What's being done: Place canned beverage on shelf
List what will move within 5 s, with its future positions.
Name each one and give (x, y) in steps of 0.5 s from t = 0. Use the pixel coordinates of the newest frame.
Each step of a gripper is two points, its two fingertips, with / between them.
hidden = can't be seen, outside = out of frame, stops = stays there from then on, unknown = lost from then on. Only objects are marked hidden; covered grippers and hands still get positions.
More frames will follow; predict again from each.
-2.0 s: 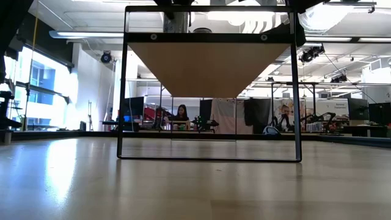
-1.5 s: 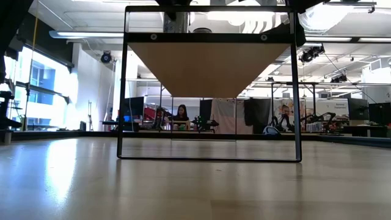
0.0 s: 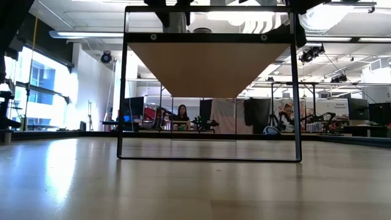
short silver can: (175, 26) (174, 26) (174, 26) (177, 26) (179, 27) (181, 27) stops
robot's left gripper: (185, 28)/(170, 28) (189, 26)/(175, 26) (192, 26)/(179, 26) (186, 27)/(172, 27) (189, 26)/(176, 25) (191, 25)/(175, 25) (193, 22)/(177, 23) (194, 20)/(178, 22) outside outside outside
robot's right gripper: (241, 3)/(252, 38) (241, 4)/(253, 39) (241, 4)/(253, 39) (241, 3)/(252, 39) (241, 3)/(252, 39) (241, 2)/(252, 38) (241, 2)/(252, 38) (241, 2)/(252, 38) (241, 2)/(252, 38) (241, 4)/(253, 40) outside/(252, 33)

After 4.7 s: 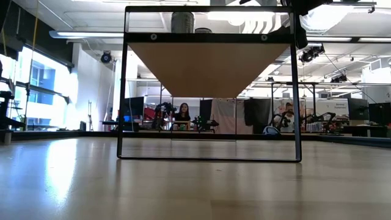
robot's left gripper: outside outside (184, 29)/(194, 12) (194, 36)/(195, 36) (192, 46)/(192, 46) (188, 46)/(188, 46) (184, 49)/(184, 49) (182, 49)/(182, 49) (180, 51)/(180, 51) (180, 52)/(180, 52) outside
robot's right gripper: (241, 4)/(253, 40) outside/(257, 18) outside/(260, 13) outside/(261, 15) outside/(261, 15) outside/(261, 15) outside/(261, 15) outside/(261, 17) stops

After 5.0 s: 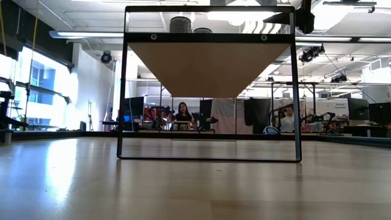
robot's right gripper: outside/(262, 19) outside/(259, 10) outside/(257, 2) outside outside outside/(237, 0) outside outside outside outside outside

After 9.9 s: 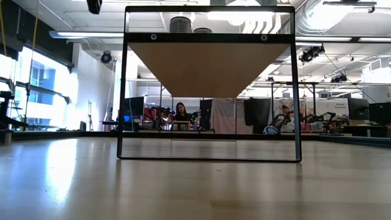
tall silver and yellow can: hidden hidden hidden hidden (205, 5) (204, 9) (205, 11) (208, 11) (217, 13) (222, 14) (222, 14)
robot's left gripper: outside outside outside outside outside outside outside (188, 20)/(188, 20) (192, 29)/(192, 29) (201, 39)/(201, 39) (202, 39)/(202, 39)
robot's right gripper: outside outside outside outside outside outside outside outside outside/(235, 5) outside/(234, 7) outside/(233, 8)

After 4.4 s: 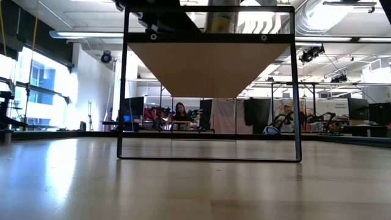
robot's left gripper: (200, 40)/(200, 40) (202, 39)/(202, 39) (202, 39)/(202, 39) (202, 38)/(202, 38) (195, 39)/(195, 39) (175, 16)/(175, 16) (173, 12)/(173, 12) (172, 6)/(172, 6) stops
robot's right gripper: outside/(233, 7) outside/(233, 8) outside/(231, 9) outside/(229, 13) outside/(230, 15) outside/(227, 16) (232, 2)/(222, 21) (238, 0)/(212, 14) outside stops

